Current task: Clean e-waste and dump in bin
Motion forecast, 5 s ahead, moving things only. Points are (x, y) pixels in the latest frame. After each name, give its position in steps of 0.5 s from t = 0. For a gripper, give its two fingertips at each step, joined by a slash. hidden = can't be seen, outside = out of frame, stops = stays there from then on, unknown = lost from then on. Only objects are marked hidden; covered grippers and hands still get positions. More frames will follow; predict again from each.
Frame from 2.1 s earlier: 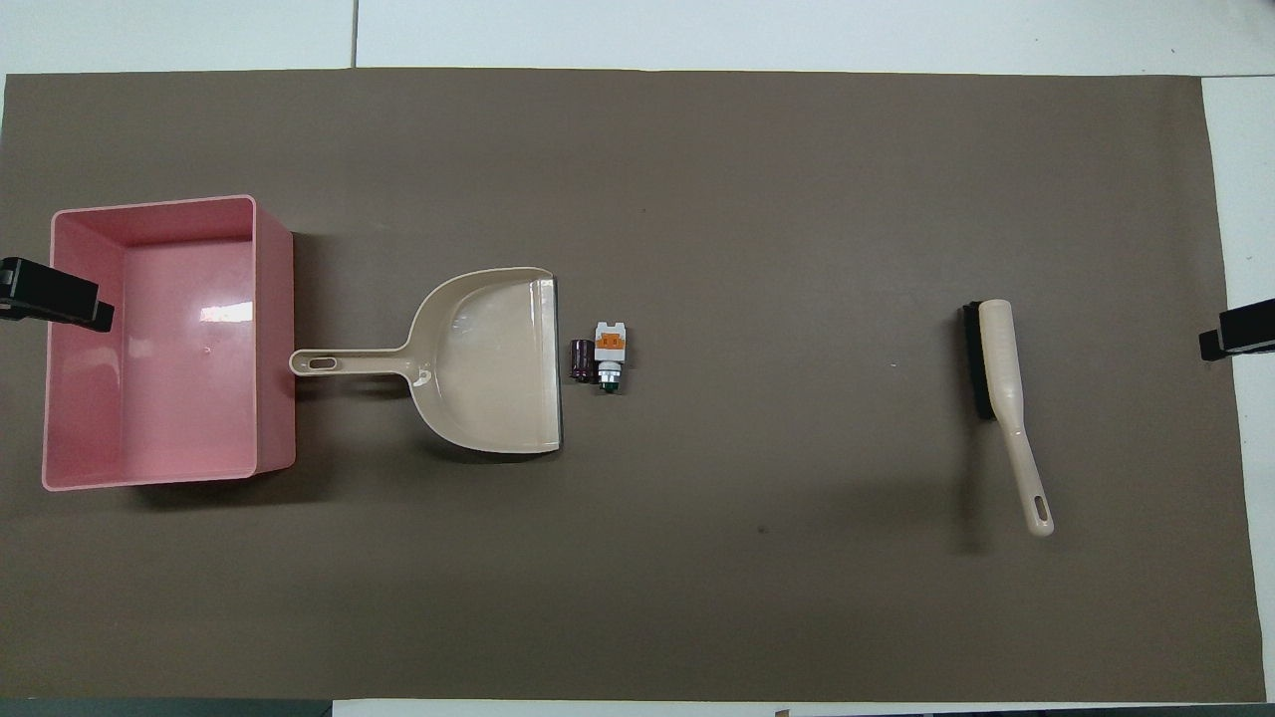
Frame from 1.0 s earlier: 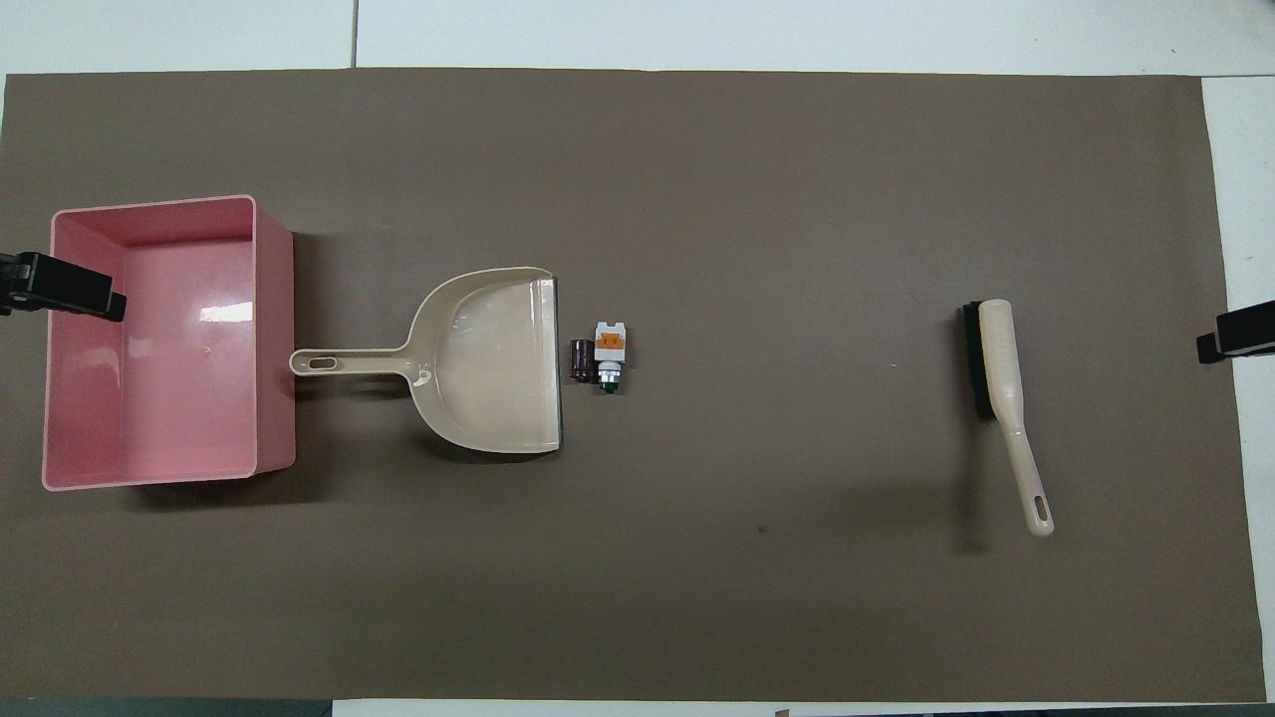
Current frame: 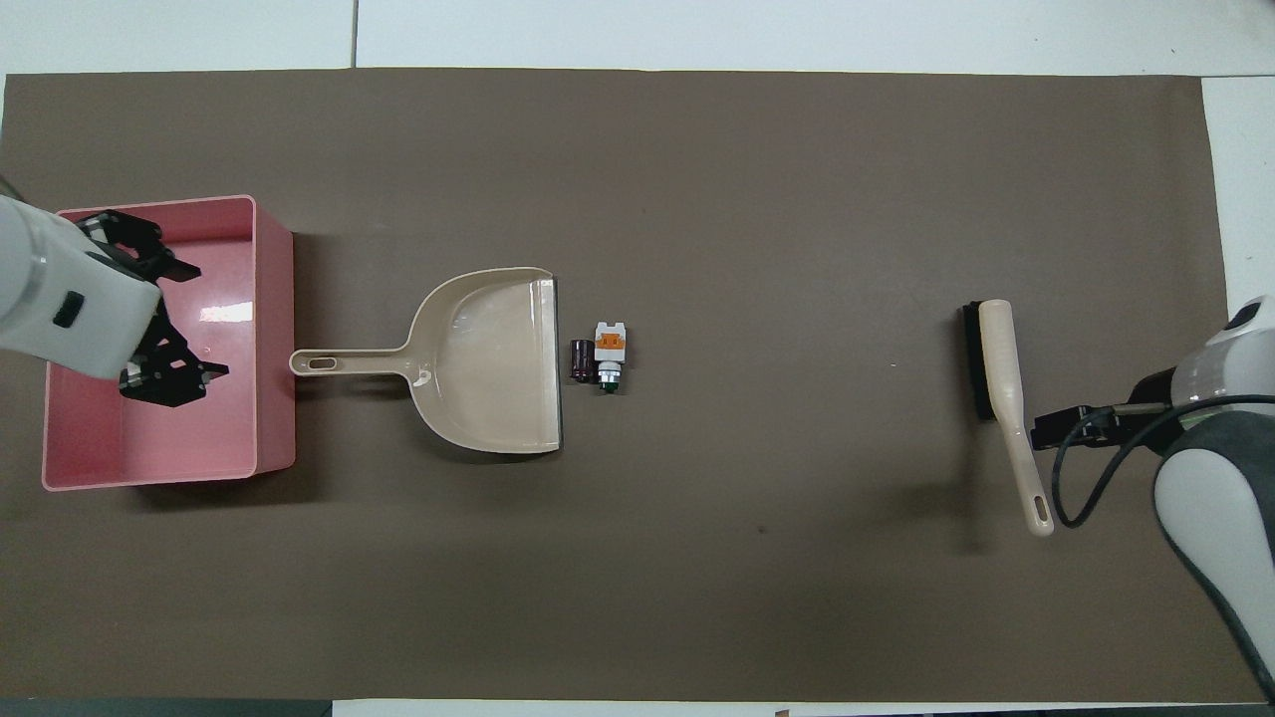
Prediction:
beige hand brush with black bristles: (1004, 400) (1004, 400) (1004, 400) (1004, 400) (1004, 400) (1004, 400) (1004, 400) (997, 393) (935, 384) (820, 377) (714, 351)
robot's left gripper: (213, 366)/(189, 276) (324, 381)/(316, 301) (385, 388)/(378, 316) (386, 401)/(380, 337) (391, 382)/(387, 342) (393, 373)/(390, 348) (389, 375)/(387, 350) (376, 374)/(375, 348) stops
robot's right gripper: (1118, 437)/(1037, 439) (1064, 457)/(994, 458) (1053, 466)/(992, 467) (1048, 471)/(998, 474) (1048, 476)/(1002, 480) (1045, 475)/(1003, 478) (1035, 472)/(1011, 474) (1030, 473)/(1010, 475) (978, 454)/(955, 458) (848, 444)/(826, 448) (724, 405)/(703, 407)

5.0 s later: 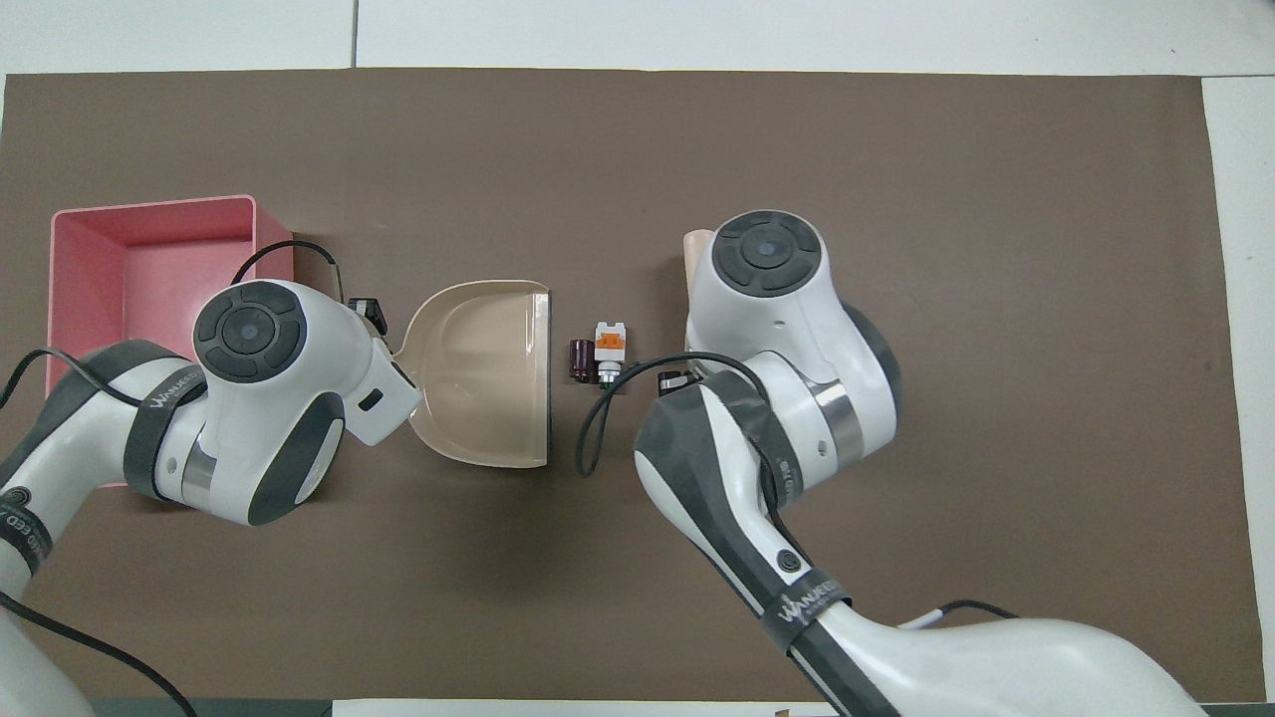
beige hand brush with black bristles: (715, 351) (677, 358) (661, 374) (647, 391) (638, 401) (619, 407) (589, 414) (557, 424) (538, 430) (584, 410) (690, 364)
dark cylindrical capacitor: (582, 361) (582, 361) (582, 361) hidden hidden hidden hidden (505, 361) (492, 361) (489, 355) (484, 344)
white push-button switch: (610, 354) (610, 354) (610, 354) hidden hidden hidden hidden (535, 369) (519, 374) (520, 369) (530, 359)
robot's right gripper: (727, 406)/(706, 407) (705, 428)/(684, 429) (682, 451)/(661, 452) (665, 473)/(644, 474) (658, 478)/(638, 479) (645, 473)/(625, 474) (606, 493)/(585, 494) (569, 503)/(548, 503) (540, 517)/(518, 515) (551, 512)/(530, 511) (675, 449)/(652, 450)

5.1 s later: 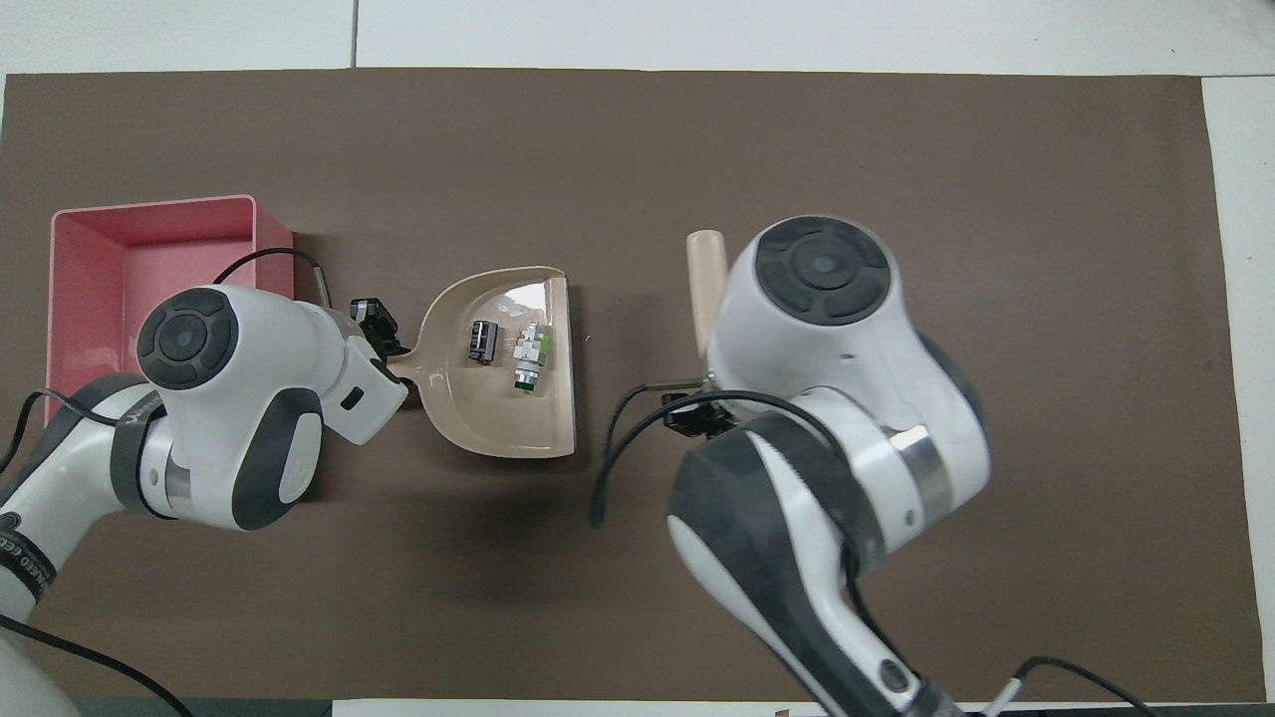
beige dustpan: (474, 364) (366, 325) (192, 316) (79, 319) (69, 328) (76, 333) (130, 326) (210, 320) (432, 365) (465, 370) (466, 368)
beige hand brush with black bristles: (717, 353) (957, 347) (1030, 370) (1052, 386) (1039, 395) (1031, 406) stops
dark cylindrical capacitor: (482, 341) (346, 303) (179, 298) (71, 303) (127, 315) (223, 329) hidden hidden hidden hidden hidden
white push-button switch: (532, 356) (426, 317) (259, 303) (141, 304) (116, 315) hidden hidden hidden hidden hidden hidden
robot's left gripper: (400, 377)/(399, 351) (285, 347)/(284, 318) (103, 342)/(97, 312) outside outside outside outside (104, 324)/(106, 292) (348, 371)/(349, 344) (389, 373)/(390, 348) (384, 367)/(386, 342)
robot's right gripper: (740, 431)/(716, 432) (982, 428)/(959, 430) (1091, 456)/(1069, 457) (1079, 457)/(1059, 457) (1071, 463)/(1051, 464) (1103, 451)/(1038, 453) (1154, 392)/(1071, 397) (1249, 348)/(1150, 355) outside/(1206, 347) outside/(1185, 325) outside/(1204, 327)

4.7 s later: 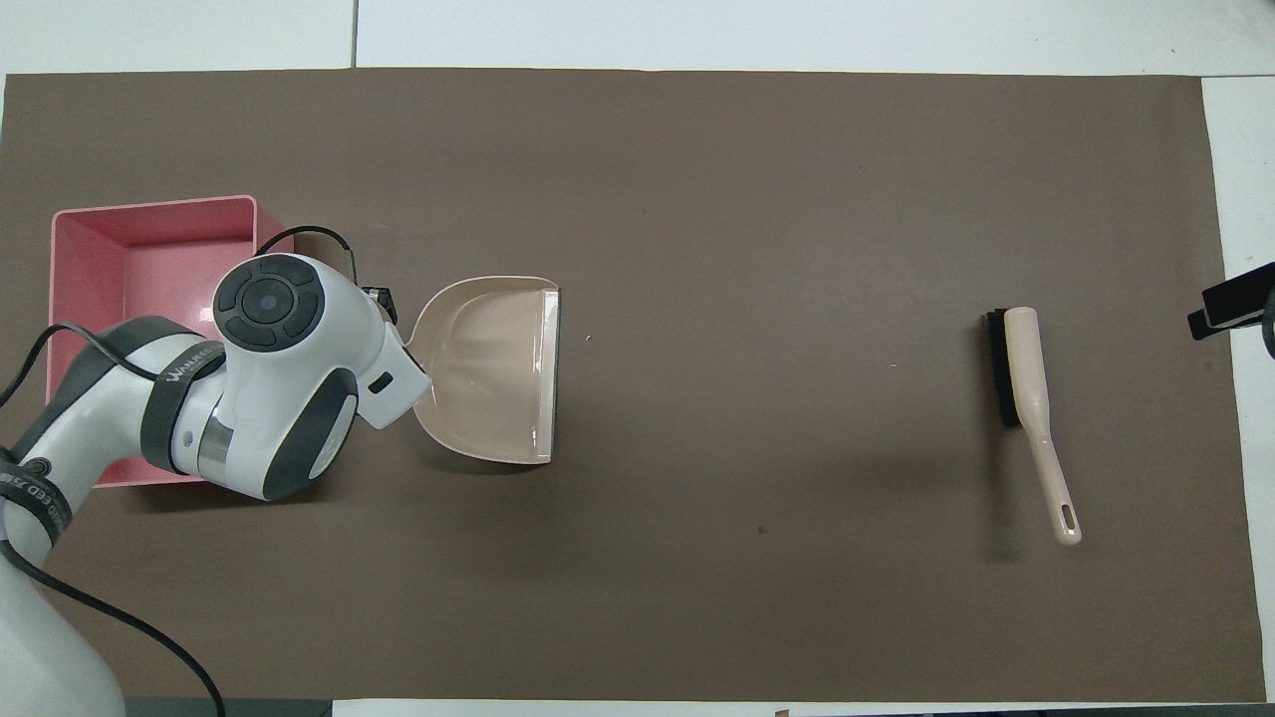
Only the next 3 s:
robot's left gripper: (386, 370)/(388, 345) (383, 371)/(385, 346) (377, 381)/(371, 315) (270, 408)/(214, 351) (189, 343)/(101, 321) (95, 307)/outside (105, 312)/(5, 314)

